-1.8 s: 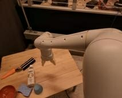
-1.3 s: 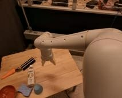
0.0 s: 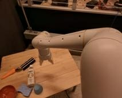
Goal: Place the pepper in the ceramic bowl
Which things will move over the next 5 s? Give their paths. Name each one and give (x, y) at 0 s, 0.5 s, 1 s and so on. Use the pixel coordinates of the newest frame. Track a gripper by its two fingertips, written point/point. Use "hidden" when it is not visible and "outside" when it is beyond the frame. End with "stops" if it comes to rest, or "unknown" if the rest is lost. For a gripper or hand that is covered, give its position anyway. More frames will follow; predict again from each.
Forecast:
robot's right gripper: (40, 64)/(52, 63) (32, 64)/(44, 61) (20, 66)/(32, 61) (9, 70)/(22, 64) (6, 70)/(19, 65) (6, 69)/(19, 65) (1, 72)/(14, 70) outside/(12, 72) outside/(12, 74) (2, 76)/(12, 75) (6, 75)/(8, 75)

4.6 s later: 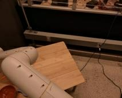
orange pepper: (10, 73) hidden hidden hidden hidden (0, 80) (2, 89) (6, 92) (7, 92) stops
robot's right gripper: (3, 76)/(11, 75) (6, 74)/(7, 74) (1, 72)/(2, 71) outside outside outside outside/(6, 97) outside/(14, 94) outside/(15, 90) outside/(15, 87) outside/(15, 87)

